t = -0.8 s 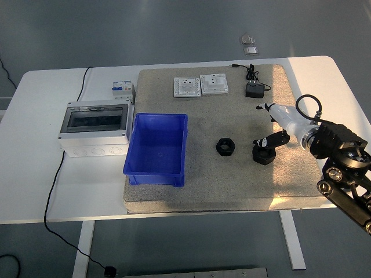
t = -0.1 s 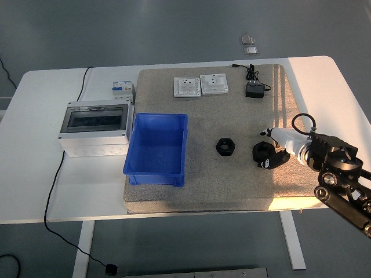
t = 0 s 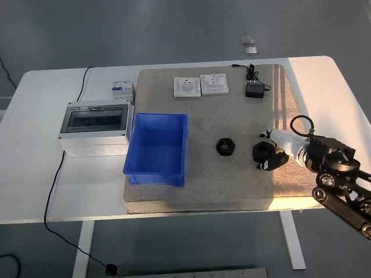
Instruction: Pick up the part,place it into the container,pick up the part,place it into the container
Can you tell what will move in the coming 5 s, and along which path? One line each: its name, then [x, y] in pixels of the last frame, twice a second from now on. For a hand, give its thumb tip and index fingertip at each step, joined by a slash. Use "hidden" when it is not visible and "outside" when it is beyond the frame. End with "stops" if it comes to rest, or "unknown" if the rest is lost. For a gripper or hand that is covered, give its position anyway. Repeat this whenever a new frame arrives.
large black hex nut: [264, 153] [264, 153] [224, 131] [181, 133] [152, 157] [150, 150] [149, 141] stops
small black hex nut: [225, 147] [225, 147] [225, 147] [225, 147] hidden hidden [225, 147] [225, 147] [225, 147] [220, 140] [167, 141]
white and black robot hand: [257, 167]/[260, 136] [259, 163]/[257, 133] [220, 142]/[218, 115] [181, 145]/[173, 121] [158, 168]/[143, 145] [166, 152]/[153, 133] [193, 145]/[187, 123] [213, 156]/[211, 127] [220, 160]/[218, 131] [219, 151]/[214, 128] [171, 153]/[160, 129]

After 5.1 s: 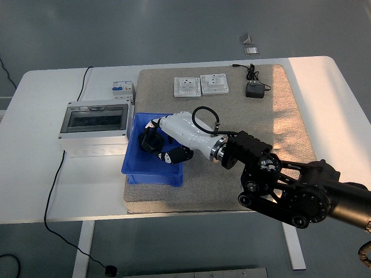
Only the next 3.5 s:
small black hex nut: [154, 142] [153, 149] [161, 144] stops
white and black robot hand: [159, 155]/[146, 129] [159, 160]/[143, 140] [154, 163]/[142, 138] [186, 134]/[185, 105] [245, 105]/[253, 81] [295, 100]/[301, 92] [324, 89]/[322, 86] [344, 87]/[337, 85]

